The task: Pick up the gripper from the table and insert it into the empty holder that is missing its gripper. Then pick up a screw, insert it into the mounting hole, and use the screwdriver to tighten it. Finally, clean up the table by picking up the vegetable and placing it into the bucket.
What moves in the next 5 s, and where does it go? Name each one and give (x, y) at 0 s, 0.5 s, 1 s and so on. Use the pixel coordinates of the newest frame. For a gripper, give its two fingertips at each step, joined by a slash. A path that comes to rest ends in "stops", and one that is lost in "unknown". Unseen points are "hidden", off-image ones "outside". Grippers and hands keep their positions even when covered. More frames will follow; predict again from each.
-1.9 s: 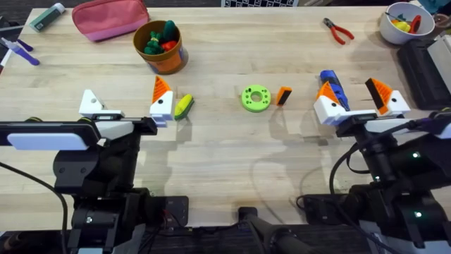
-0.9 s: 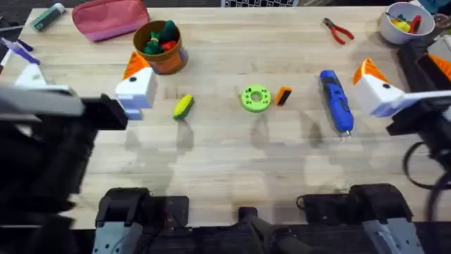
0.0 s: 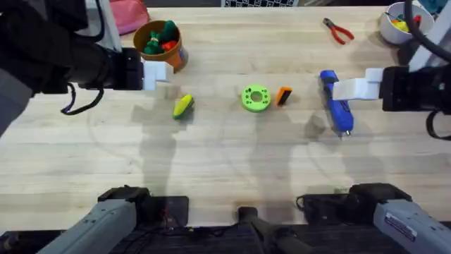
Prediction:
robot's left gripper: (124, 76)/(163, 75) (162, 84)/(194, 94) (172, 98)/(200, 108) (173, 102)/(200, 112) (188, 110)/(191, 111) (190, 110)/(190, 110) (176, 82)/(176, 82) (144, 69)/(184, 83) (107, 26)/(164, 43) outside/(150, 23) (105, 12)/(164, 33)

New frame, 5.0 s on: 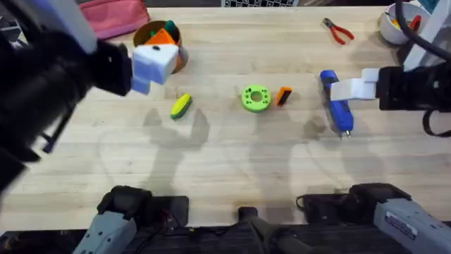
robot's left gripper: (105, 12)/(164, 33) (125, 33)/(179, 53) (147, 62)/(190, 77) (167, 71)/(204, 94) (201, 103)/(225, 131) (209, 110)/(229, 145) (211, 112)/(230, 149) stops

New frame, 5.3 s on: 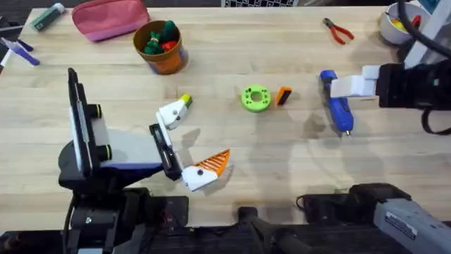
orange gripper finger with black pad: (283, 96) (283, 96) (283, 96) (283, 96) (283, 96) (283, 96) (283, 96) (283, 96) (284, 96) (284, 96) (279, 88)
robot's right gripper: (337, 91)/(378, 92) (322, 103)/(363, 107) (287, 102)/(326, 109) (274, 93)/(311, 99) (275, 90)/(308, 97) (273, 94)/(302, 99) (275, 92)/(300, 96) (276, 91)/(300, 95) (281, 93)/(296, 95) (287, 93)/(287, 93) (291, 84)/(291, 84)

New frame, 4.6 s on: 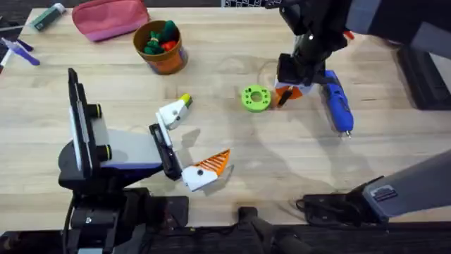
orange gripper finger with black pad: (285, 96) (276, 85) (254, 70) (228, 71) (231, 104) (220, 110) (211, 117) (207, 121) (205, 119) (203, 116) (202, 117)
robot's right gripper: (287, 94)/(287, 94) (293, 76)/(293, 76) (258, 76)/(258, 76) (234, 51)/(234, 51) (242, 105)/(242, 105) (236, 112)/(236, 112) (224, 116)/(224, 116) (218, 118)/(218, 118) (217, 117)/(217, 117) (215, 113)/(215, 113) (214, 115)/(214, 115)

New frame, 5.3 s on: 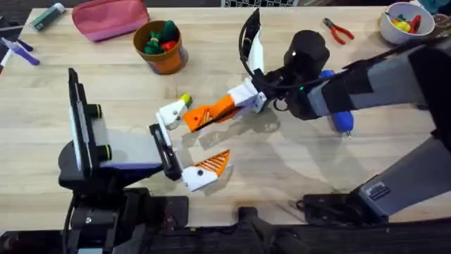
orange gripper finger with black pad: (202, 117) (199, 117) (198, 116) (196, 116) (193, 115) (191, 115) (188, 114) stops
robot's right gripper: (214, 115)/(214, 115) (212, 114)/(212, 114) (211, 113)/(211, 113) (210, 114)/(210, 114) (207, 113)/(207, 113) (199, 110)/(199, 110) (194, 110)/(194, 110) (194, 109)/(194, 109) (191, 102)/(194, 112) (193, 95)/(198, 111) (231, 46)/(239, 70)

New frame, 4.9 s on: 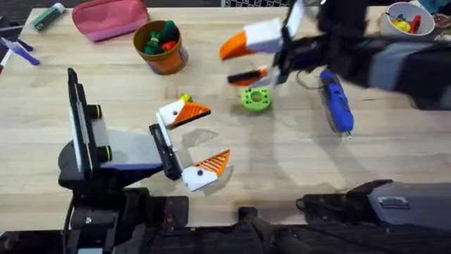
small black screw: (249, 90) (249, 90) hidden (249, 90) hidden hidden (249, 90) (250, 90) (250, 91) (251, 87) (256, 69)
robot's right gripper: (223, 56)/(229, 79) (247, 55)/(277, 60) (253, 94)/(283, 83) (247, 92)/(272, 74) (250, 96)/(263, 85) (249, 94)/(257, 88) (250, 92)/(256, 88) (251, 91)/(253, 89) (251, 90)/(251, 90) (254, 83)/(254, 83) (259, 63)/(259, 63)

